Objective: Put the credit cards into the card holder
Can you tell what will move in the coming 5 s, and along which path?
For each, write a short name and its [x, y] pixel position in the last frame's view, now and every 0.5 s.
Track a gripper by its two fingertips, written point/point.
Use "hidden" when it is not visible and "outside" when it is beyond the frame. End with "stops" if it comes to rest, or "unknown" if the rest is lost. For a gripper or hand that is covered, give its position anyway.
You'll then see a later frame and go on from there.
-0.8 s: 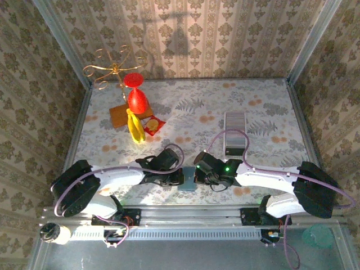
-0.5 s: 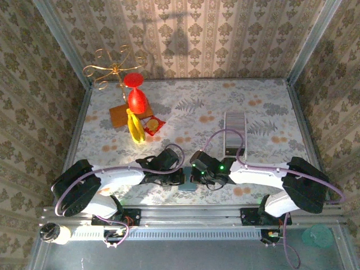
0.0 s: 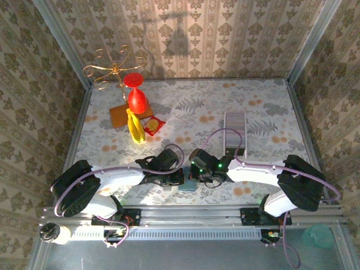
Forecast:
robot's left gripper: [184, 181]/[184, 181] [184, 181]/[184, 181] [184, 181]/[184, 181] [183, 181]/[184, 181] [183, 181]/[183, 181] [168, 172]/[172, 172] [124, 155]/[143, 151] [89, 150]/[111, 142] [91, 155]/[111, 147] [99, 139]/[118, 135] [105, 130]/[124, 128]
robot's right gripper: [192, 176]/[192, 176] [190, 176]/[190, 176] [190, 177]/[190, 177] [190, 177]/[190, 177] [189, 178]/[189, 178] [185, 173]/[191, 175] [199, 140]/[214, 142] [249, 137]/[271, 139] [247, 142]/[268, 142] [246, 132]/[265, 133] [244, 125]/[263, 126]

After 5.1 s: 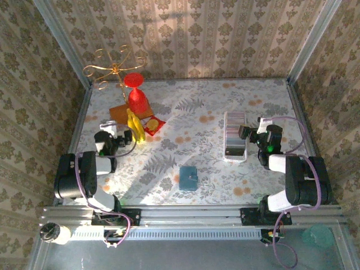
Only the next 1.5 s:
robot's right gripper: [243, 126]/[261, 126] [236, 126]/[254, 124] stops

